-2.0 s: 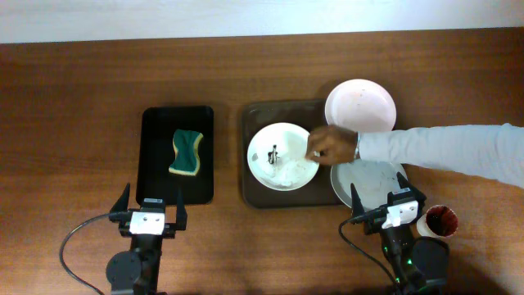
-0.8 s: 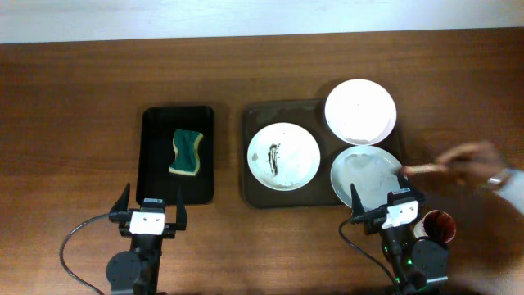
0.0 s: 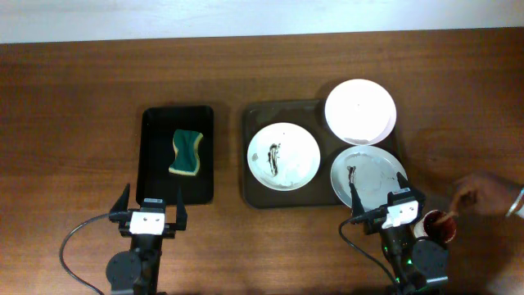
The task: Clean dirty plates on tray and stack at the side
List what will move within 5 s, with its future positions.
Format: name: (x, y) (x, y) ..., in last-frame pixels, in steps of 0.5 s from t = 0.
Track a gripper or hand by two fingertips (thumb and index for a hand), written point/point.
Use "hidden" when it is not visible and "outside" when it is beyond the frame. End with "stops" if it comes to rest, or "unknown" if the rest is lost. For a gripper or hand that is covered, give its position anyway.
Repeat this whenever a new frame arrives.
cup of dark red sauce: (436, 227) (435, 235) (435, 235) (439, 239) (455, 252) hidden hidden hidden hidden hidden hidden
small wooden stick: (446, 216) (419, 138) (433, 155) (445, 168) hidden hidden hidden hidden hidden hidden hidden
human hand: (458, 211)/(452, 211) (438, 141)/(429, 134) (449, 151)/(440, 145) (457, 176)/(448, 169) (453, 238)/(440, 227) outside outside outside outside outside outside

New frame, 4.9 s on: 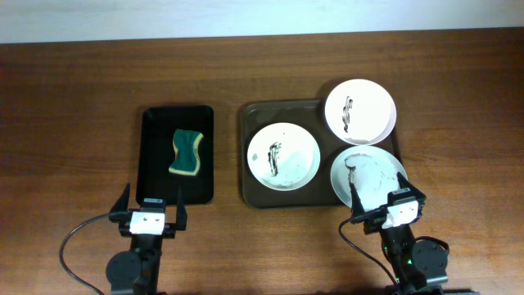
robot's left gripper: (130, 185)/(176, 188) (130, 185)/(176, 188) (130, 185)/(176, 188) (130, 185)/(176, 188) (130, 185)/(176, 188) (130, 185)/(176, 188) (130, 185)/(176, 188) (130, 185)/(176, 188) (130, 185)/(176, 188) (130, 185)/(176, 188) (121, 176)/(171, 179)

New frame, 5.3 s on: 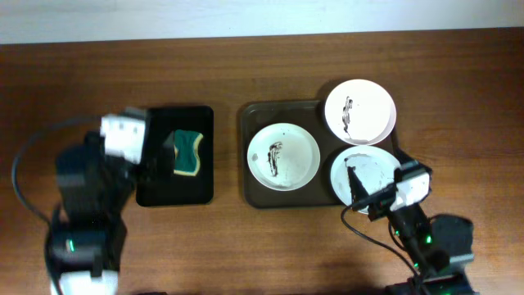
green and yellow sponge: (186, 152) (186, 152) (186, 152) (186, 152) (186, 152) (186, 152) (186, 152) (186, 152) (186, 152) (193, 141) (238, 134)
robot's left gripper: (119, 126)/(170, 136) (163, 118)/(200, 125) (140, 126)/(175, 121) (144, 135)/(174, 129) (146, 132)/(177, 125) (147, 135)/(178, 128) (148, 134)/(178, 128) (153, 136)/(177, 132) (176, 150)/(193, 150) (184, 151)/(184, 151) (247, 131)/(247, 131)
robot's right gripper: (350, 170)/(394, 153) (319, 133)/(352, 124) (313, 148)/(330, 146) (313, 153)/(316, 153) (306, 153)/(307, 153) (314, 150)/(316, 150) (314, 153)/(319, 153) (314, 151)/(315, 151) stops

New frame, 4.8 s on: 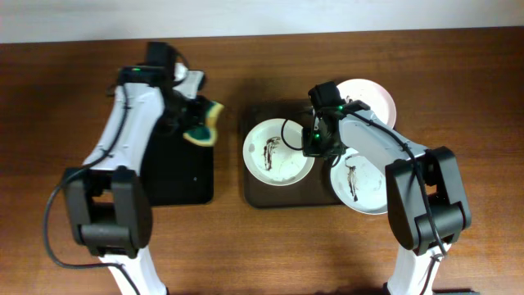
white plate: (278, 152) (280, 152) (280, 151) (277, 150) (277, 151) (292, 144) (304, 130) (373, 105) (412, 113) (440, 130) (451, 137)
green and yellow sponge: (204, 123) (266, 144) (286, 148) (287, 144) (276, 141) (202, 90) (181, 77) (191, 75) (194, 73) stops
robot's left gripper: (203, 121)/(203, 121) (268, 143)/(268, 143) (277, 143)/(277, 143) (263, 134)/(263, 134) (277, 141)/(277, 141) (198, 76)/(198, 76) (178, 74)/(178, 74) (189, 73)/(189, 73) (193, 69)/(193, 69) stops
robot's right gripper: (313, 151)/(313, 151) (313, 151)/(313, 151) (310, 154)/(310, 154) (310, 154)/(310, 154) (310, 156)/(310, 156) (328, 144)/(328, 144) (336, 131)/(336, 131) (383, 111)/(383, 111) (492, 150)/(492, 151) (464, 144)/(474, 152) (393, 186)/(404, 190)

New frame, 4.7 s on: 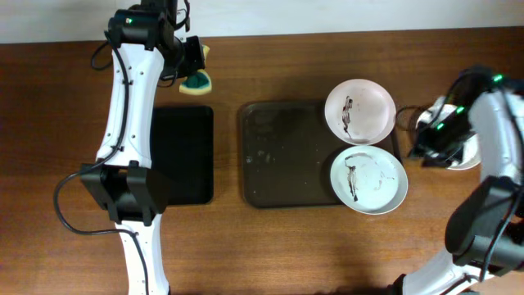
pale blue plate: (369, 179) (371, 181) (372, 182) (370, 182) (355, 181) (321, 180) (320, 180) (295, 175) (279, 172) (280, 169) (282, 163)
green and yellow sponge: (195, 70) (195, 69) (196, 69) (196, 70) (196, 69) (196, 69) (196, 69) (196, 70) (210, 88) (238, 119) (268, 150)
robot's left gripper: (194, 68)/(194, 68) (195, 67)/(195, 67) (195, 68)/(195, 68) (195, 68)/(195, 68) (195, 67)/(195, 67) (195, 67)/(195, 67) (195, 68)/(195, 68) (195, 67)/(195, 67) (197, 77)/(197, 77) (247, 120)/(247, 120) (273, 151)/(273, 151)
robot's right gripper: (406, 160)/(419, 166) (396, 193)/(397, 193) (335, 178)/(340, 179) (333, 180)/(340, 178) (328, 181)/(339, 179) (285, 173)/(298, 169) (362, 169)/(374, 171) (339, 181)/(339, 181) (309, 165)/(321, 165) (319, 162)/(319, 162) (318, 167)/(318, 167)

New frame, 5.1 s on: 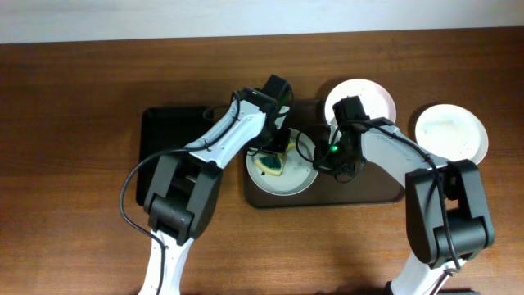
pale blue plate: (282, 161) (280, 164) (286, 150) (285, 156) (291, 151) (299, 134) (427, 122) (456, 134) (453, 137) stops
pale pink plate: (360, 112) (360, 112) (360, 112) (360, 112) (360, 112) (360, 112) (360, 112) (360, 112) (346, 131) (321, 141) (301, 149)
green and yellow sponge: (274, 156) (274, 166) (277, 149) (275, 149) (222, 107) (185, 80) (191, 83) (192, 84) (192, 86) (212, 93) (250, 121)
robot's left gripper: (275, 152)/(275, 152) (266, 162)/(266, 162) (274, 143)/(274, 143) (273, 148)/(273, 148) (249, 108)/(249, 108) (181, 80)/(181, 80) (191, 83)/(191, 83) (190, 82)/(190, 82) (189, 85)/(189, 85) (198, 87)/(198, 87) (269, 126)/(269, 126)
robot's right gripper: (316, 169)/(316, 169) (313, 171)/(313, 171) (315, 167)/(315, 167) (315, 168)/(315, 168) (318, 168)/(318, 168) (329, 119)/(329, 119) (440, 130)/(440, 130) (470, 141)/(481, 152) (378, 142)/(387, 145) (339, 142)/(353, 140) (324, 152)/(324, 152)

